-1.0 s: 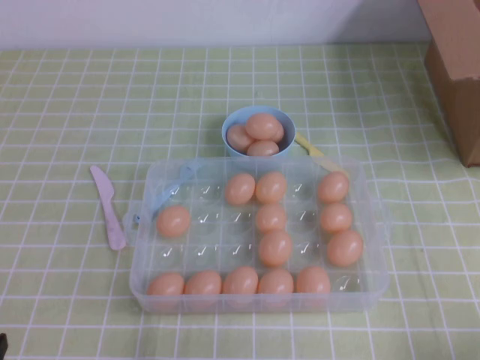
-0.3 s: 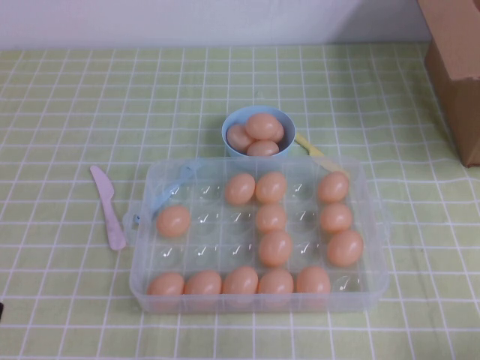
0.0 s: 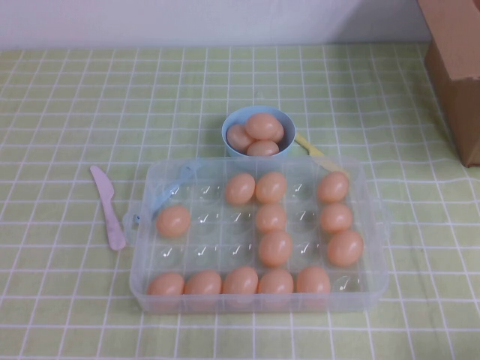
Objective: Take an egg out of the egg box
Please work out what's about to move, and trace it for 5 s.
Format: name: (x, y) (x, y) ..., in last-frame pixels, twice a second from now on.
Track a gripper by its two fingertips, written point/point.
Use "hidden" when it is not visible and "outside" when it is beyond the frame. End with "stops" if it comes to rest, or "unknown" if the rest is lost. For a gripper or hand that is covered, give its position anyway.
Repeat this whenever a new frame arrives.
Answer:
brown egg: (173, 220) (173, 220) (173, 220) (173, 220) (173, 220) (173, 221) (173, 222) hidden (240, 102) (242, 118) (244, 124)
brown egg: (262, 126) (262, 126) (262, 126) (262, 126) (262, 126) (262, 126) (262, 126) (262, 126) (262, 126) (265, 126) (280, 128)
robot's left gripper: outside (6, 316)/(6, 316) (42, 294)/(42, 294) (138, 228)/(139, 228) (177, 207)/(201, 227) (167, 198)/(192, 220) (168, 211)/(189, 228) (183, 176)/(201, 192) (232, 99)/(252, 112) (237, 113)/(256, 123) (232, 116)/(255, 128)

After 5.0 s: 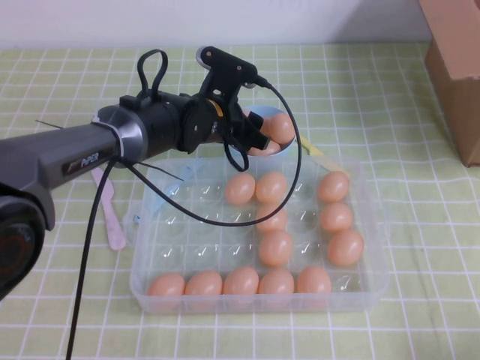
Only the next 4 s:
brown egg: (244, 124) (243, 134) stops
robot's left gripper: (232, 116)/(255, 128) (228, 108)/(255, 122) (207, 60)/(229, 74) (114, 112)/(115, 112) (61, 202)/(61, 202) (17, 250)/(17, 250) outside outside outside

